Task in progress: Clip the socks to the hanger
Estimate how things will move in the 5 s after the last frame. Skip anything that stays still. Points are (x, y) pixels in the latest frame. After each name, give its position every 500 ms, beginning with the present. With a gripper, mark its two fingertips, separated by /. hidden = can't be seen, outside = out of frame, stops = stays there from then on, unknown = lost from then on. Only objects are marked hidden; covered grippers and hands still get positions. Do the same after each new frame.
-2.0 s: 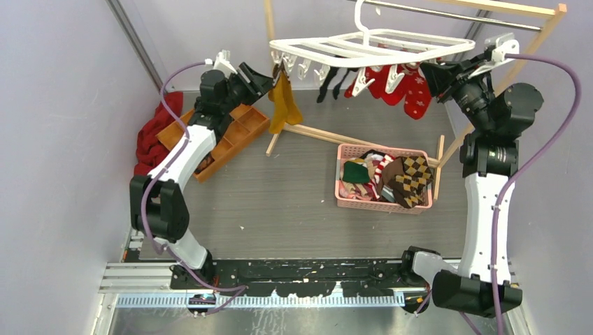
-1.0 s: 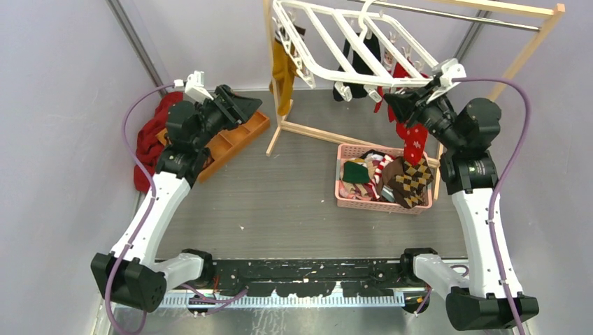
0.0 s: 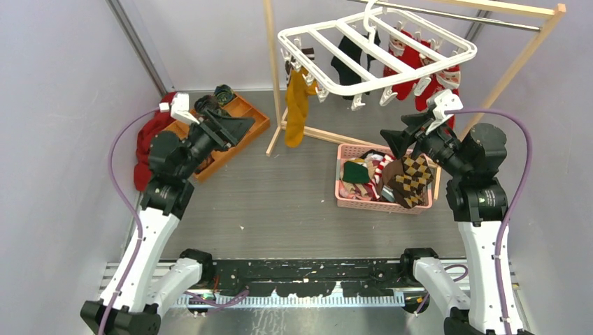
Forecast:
brown argyle sock: (413, 176) (413, 176) (413, 176) (413, 176) (413, 176) (412, 176) (411, 176) (409, 172) (406, 159) (387, 150) (368, 137)
mustard socks with striped cuffs: (297, 97) (300, 105) (303, 112) (304, 118) (307, 122) (304, 115) (295, 108) (284, 98) (285, 95) (283, 84) (285, 96)
red patterned socks: (422, 70) (405, 66) (388, 62) (370, 61) (365, 57) (367, 57) (387, 65) (405, 72) (410, 76) (405, 75) (405, 73)
black socks: (354, 61) (341, 61) (328, 60) (310, 63) (311, 76) (309, 68) (331, 68) (340, 58) (348, 61) stops
robot's left gripper: (242, 122)/(252, 117) (235, 153)/(245, 150) (242, 173)/(248, 171) (330, 190)/(338, 207) (323, 139)/(343, 148) (324, 130)/(345, 138) (325, 130)/(344, 136) (323, 127)/(342, 133) (325, 128)/(340, 135) (337, 129)/(346, 141) (345, 135)/(351, 144)
robot's right gripper: (382, 130)/(401, 117) (388, 163)/(410, 152) (400, 186)/(419, 177) (400, 184)/(417, 175) (402, 175)/(423, 169) (408, 181)/(424, 170) (410, 183)/(416, 177) (417, 168)/(417, 168) (415, 142)/(415, 142) (390, 137)/(390, 137) (376, 127)/(376, 127)

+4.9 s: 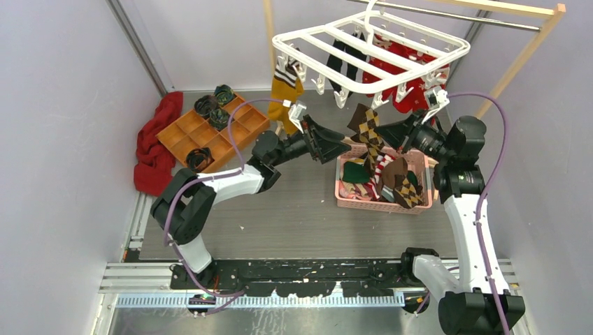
brown argyle sock: (369, 137) (363, 140) (360, 139) (355, 141) (346, 151) (338, 156) (331, 161) (322, 167) (309, 187) (314, 183) (316, 177)
mustard socks with striped cuffs: (285, 95) (284, 100) (287, 104) (290, 109) (295, 117) (297, 118) (298, 118) (300, 119) (307, 120) (319, 129) (320, 127)
red patterned socks: (406, 73) (400, 71) (393, 67) (389, 66) (390, 68) (387, 66) (384, 64) (380, 62) (373, 60) (370, 60) (368, 59)
black socks: (346, 62) (340, 58) (333, 64) (330, 66) (332, 63) (329, 67) (326, 71) (322, 73) (316, 68) (312, 74) (312, 74)
robot's left gripper: (344, 136)/(350, 145) (349, 127)/(353, 133) (349, 121)/(351, 123) (346, 125)/(346, 125) (331, 130)/(331, 131) (324, 141)/(324, 141) (316, 136)/(316, 137) (310, 151)/(309, 152) (311, 159)/(311, 160) (314, 160)/(314, 161) (318, 152)/(318, 153)
robot's right gripper: (376, 128)/(376, 128) (372, 128)/(372, 128) (368, 129)/(368, 129) (366, 136)/(371, 134) (359, 156)/(374, 138) (348, 171)/(357, 145) (338, 167)/(346, 139) (331, 162)/(339, 133) (322, 168)/(326, 136) (320, 181)/(321, 152) (320, 173)/(322, 152)

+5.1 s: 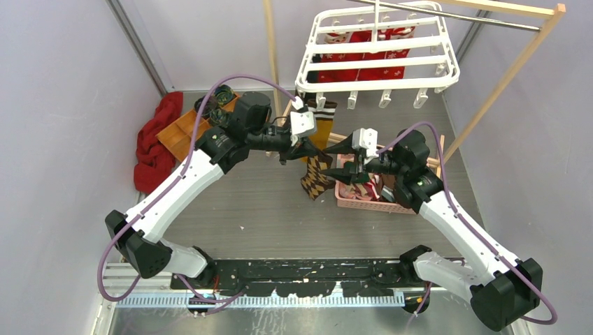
brown argyle sock: (317, 175) (318, 179) (320, 175) (319, 179) (319, 176) (320, 173) (319, 170) (318, 168) (316, 163) (314, 153) (322, 148)
mustard socks with striped cuffs: (320, 126) (320, 126) (315, 122) (313, 120) (308, 117) (303, 115) (300, 113) (300, 114) (302, 114) (302, 115) (305, 120)
red patterned socks: (367, 58) (369, 58) (369, 59) (374, 61) (378, 62) (381, 63) (382, 64) (381, 64) (380, 63) (378, 62) (376, 60)
black socks: (312, 74) (313, 74) (312, 71) (319, 70) stops
robot's left gripper: (318, 152)/(318, 153) (319, 152)/(319, 153) (316, 150)/(317, 151) (317, 149)/(317, 150) (312, 145)/(316, 164) (314, 137)/(318, 150) (313, 135)/(316, 145) (315, 135)/(316, 141) (314, 136)/(314, 137) (311, 128)/(312, 129) (320, 119)/(320, 120)
robot's right gripper: (320, 171)/(323, 151) (322, 162)/(324, 153) (322, 163)/(325, 150) (324, 156)/(324, 154) (325, 153)/(325, 152) (325, 150)/(325, 149) (326, 146)/(326, 145) (326, 146)/(326, 145) (326, 146)/(328, 139) (333, 137)/(341, 116) (331, 118)/(342, 99)

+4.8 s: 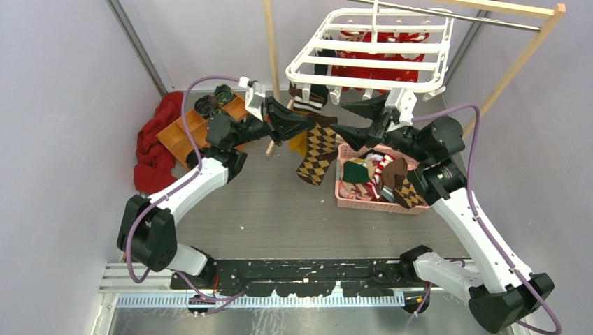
white clip hanger: (372, 52) (375, 50) (377, 47) (372, 47) (367, 47) (362, 47) stops
brown argyle sock: (319, 150) (330, 143) (330, 133) (330, 132) (330, 131) (330, 130) (330, 128) (331, 128) (331, 128) (331, 129) (334, 137)
red patterned socks: (378, 60) (371, 59) (358, 56) (350, 54) (342, 52) (335, 51) stops
black socks: (322, 70) (315, 70) (310, 74) (303, 73) (296, 72) (290, 71) (290, 71) (288, 71) stops
robot's left gripper: (315, 120)/(315, 121) (328, 113)/(329, 114) (330, 105)/(330, 105) (330, 102)/(330, 103) (328, 100)/(329, 100) (328, 99)/(328, 100) (328, 99)/(328, 100) (328, 99)/(328, 100) (328, 98)/(329, 99) (328, 98)/(329, 99) (332, 108)/(332, 108)
robot's right gripper: (331, 124)/(341, 104) (332, 110)/(346, 91) (332, 111)/(352, 85) (346, 104)/(368, 77) (346, 104)/(364, 75) (344, 101)/(358, 74) (344, 101)/(357, 75) (342, 101)/(353, 77) (343, 97)/(352, 78) (346, 89)/(349, 84) (345, 89)/(348, 84)

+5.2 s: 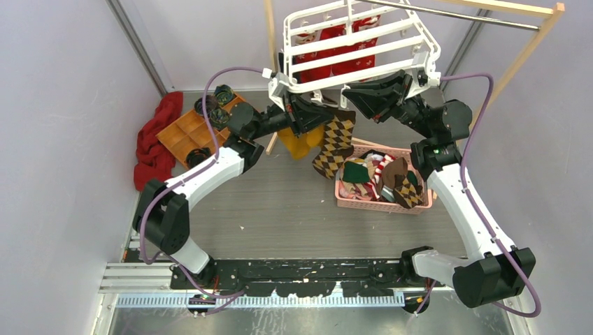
brown argyle sock: (335, 142) (335, 143) (336, 139) (336, 139) (337, 139) (339, 137) (332, 132) (323, 129) (316, 126) (311, 124) (310, 125)
mustard socks with striped cuffs: (300, 127) (300, 130) (300, 127) (301, 127) (301, 128) (300, 129) (297, 125) (288, 119) (282, 115) stops
red patterned socks: (334, 51) (334, 51) (335, 50) (334, 50) (334, 50) (334, 50) (341, 53) (352, 56) (364, 58) stops
black socks: (285, 68) (285, 66) (285, 65) (285, 65) (285, 65) (284, 64) (289, 63) (297, 60) (307, 55) stops
robot's left gripper: (334, 114)/(334, 115) (336, 116)/(336, 117) (336, 111)/(336, 112) (336, 111)/(336, 111) (335, 109)/(336, 110) (335, 107)/(335, 107) (326, 100)/(326, 101) (314, 95)/(315, 96) (306, 91)/(306, 92) stops
robot's right gripper: (344, 90)/(346, 86) (343, 91)/(345, 86) (343, 91)/(345, 87) (342, 91)/(345, 87) (342, 92)/(344, 88) (339, 101)/(347, 84) (346, 122)/(358, 92) (361, 170)/(376, 141) (383, 181)/(405, 172) (391, 187)/(403, 184) (397, 184)/(400, 184)

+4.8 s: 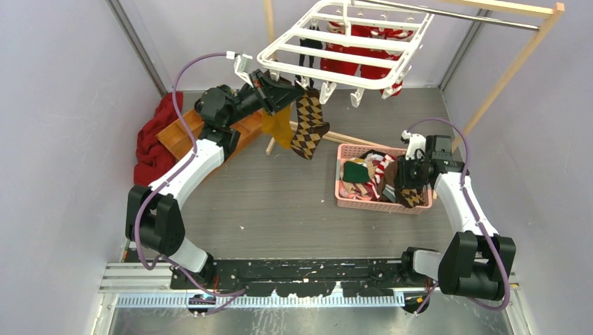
brown argyle sock: (309, 125) (310, 125) (310, 125) (310, 125) (310, 125) (309, 124) (306, 124) (298, 126) (311, 123) (314, 127) (316, 130)
brown argyle sock: (409, 189) (408, 189) (408, 188) (408, 181) (403, 168) (392, 152) (369, 142) (343, 147) (340, 146) stops
red patterned socks: (367, 56) (368, 56) (368, 57) (368, 57) (368, 56) (368, 56) (370, 57) (369, 56) (363, 52) (360, 51) (356, 50)
robot's left gripper: (303, 89)/(303, 89) (303, 90)/(303, 90) (303, 90)/(303, 90) (303, 91)/(304, 91) (303, 91)/(303, 91) (302, 90)/(302, 90) (295, 91)/(299, 94) (270, 107)/(279, 116) (322, 136)/(332, 159) (330, 113)/(344, 134) (341, 116)/(349, 129)
robot's right gripper: (396, 185)/(401, 184) (395, 183)/(403, 182) (397, 185)/(400, 185) (400, 178)/(400, 178) (401, 148)/(401, 148) (398, 121)/(398, 121) (371, 114)/(371, 114) (355, 114)/(355, 114) (350, 114)/(350, 114) stops

